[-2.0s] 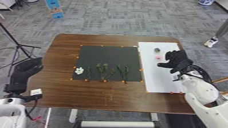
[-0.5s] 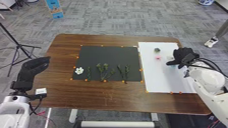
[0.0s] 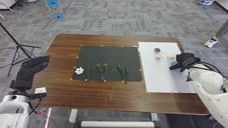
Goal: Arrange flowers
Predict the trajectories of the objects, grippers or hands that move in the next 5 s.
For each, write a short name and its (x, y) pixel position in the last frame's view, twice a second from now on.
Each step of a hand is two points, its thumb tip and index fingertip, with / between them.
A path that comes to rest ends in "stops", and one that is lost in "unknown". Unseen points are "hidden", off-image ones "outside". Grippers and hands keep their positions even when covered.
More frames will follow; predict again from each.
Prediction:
pale teal flower: (173, 64) (173, 64) (170, 59) (149, 55) (126, 52) (104, 53) (95, 56) (91, 60) (87, 62) (86, 63) (82, 64)
left hand: (48, 63)/(50, 56) (49, 63)/(51, 57) (43, 63)/(46, 58) (38, 65)/(40, 60) (37, 64)/(38, 60) (43, 62)/(44, 58) (49, 59)/(50, 55) (51, 61)/(52, 56) (54, 63)/(54, 59) (57, 63)/(57, 58) (58, 62)/(58, 57)
right hand: (170, 68)/(177, 61) (169, 65)/(174, 61) (167, 62)/(171, 58) (148, 57)/(151, 53) (125, 54)/(128, 49) (103, 55)/(106, 50) (94, 57)/(95, 53) (90, 61)/(90, 56) (85, 64)/(86, 58) (85, 64)/(86, 59) (86, 63)/(88, 57)

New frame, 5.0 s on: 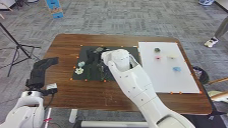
left hand: (58, 62)/(58, 57) (44, 63)/(44, 58) (44, 64)/(44, 59) (46, 63)/(42, 55) (48, 60)/(41, 51) (52, 57)/(45, 47) (52, 56)/(46, 47) (51, 56)/(46, 48) (53, 56)/(48, 48) (52, 56)/(47, 48) (53, 56)/(49, 49)
right hand: (86, 63)/(88, 57) (82, 58)/(86, 51) (75, 60)/(70, 54) (75, 64)/(68, 56) (74, 68)/(66, 58) (74, 67)/(67, 58) (76, 71)/(70, 62) (79, 71)/(73, 62) (76, 69)/(70, 60) (78, 63)/(76, 56) (89, 52)/(87, 43)

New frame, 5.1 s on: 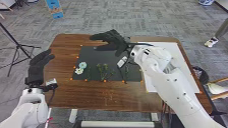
left hand: (55, 56)/(51, 50) (68, 56)/(66, 50) (80, 62)/(79, 55) (82, 61)/(81, 55) (81, 59)/(79, 54) (62, 50)/(61, 45) (41, 54)/(40, 48) (47, 58)/(47, 52) stops
right hand: (94, 48)/(90, 38) (117, 47)/(112, 35) (125, 48)/(120, 36) (122, 51)/(117, 39) (124, 52)/(118, 40) (141, 46)/(138, 36) (168, 54)/(173, 47) (174, 65)/(178, 57) (174, 71)/(178, 63) (177, 73)/(181, 66) (172, 71)/(177, 66)

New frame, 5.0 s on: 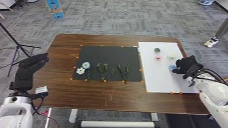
blue flower: (173, 68) (172, 66) (171, 65) hidden hidden hidden hidden hidden (114, 52) (105, 53) (104, 54)
left hand: (48, 59)/(48, 53) (48, 59)/(48, 53) (50, 58)/(49, 52) (51, 57)/(50, 51) (51, 57)/(51, 51) (52, 57)/(52, 51) (50, 56)/(49, 51) (48, 56)/(47, 50) (47, 56)/(46, 50) (52, 56)/(51, 50) (56, 56)/(55, 51)
right hand: (172, 71)/(177, 66) (169, 71)/(176, 66) (170, 71)/(178, 65) (170, 70)/(177, 63) (169, 68)/(174, 62) (168, 65)/(171, 61) (151, 62)/(153, 57) (131, 58)/(132, 53) (113, 55)/(113, 50) (105, 56)/(104, 51) (104, 56)/(103, 51)

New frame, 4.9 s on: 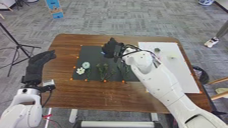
blue flower: (105, 53) (103, 56) (102, 58) (101, 60) (101, 61) (101, 62) stops
left hand: (56, 56)/(55, 50) (58, 56)/(57, 51) (60, 56)/(59, 51) (61, 56)/(60, 51) (61, 56)/(60, 51) (60, 56)/(60, 51) (59, 56)/(58, 51) (56, 57)/(56, 51) (51, 57)/(51, 52) (47, 58)/(46, 52) (47, 59)/(46, 53)
right hand: (104, 56)/(103, 51) (103, 58)/(102, 53) (101, 60)/(101, 55) (100, 62)/(100, 57) (101, 63)/(101, 57) (102, 63)/(102, 55) (104, 60)/(104, 51) (110, 58)/(109, 49) (133, 60)/(133, 49) (152, 61)/(153, 50) (155, 63)/(156, 52)

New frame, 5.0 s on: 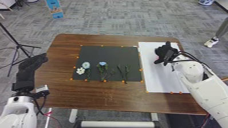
pink flower: (158, 57) (160, 58) (160, 60) hidden hidden hidden hidden hidden hidden (113, 65) (113, 65)
left hand: (47, 59)/(46, 53) (48, 59)/(47, 54) (49, 60)/(48, 54) (48, 59)/(47, 53) (45, 60)/(44, 54) (47, 58)/(46, 52) (48, 58)/(46, 52) (50, 58)/(48, 52) (51, 58)/(50, 52) stops
right hand: (155, 63)/(156, 52) (156, 62)/(158, 54) (157, 62)/(159, 55) (157, 62)/(157, 56) (141, 55)/(141, 50) (115, 56)/(114, 51) (113, 59)/(111, 54) (109, 62)/(108, 56) (108, 65)/(107, 59) (109, 67)/(108, 60) (111, 65)/(111, 57)

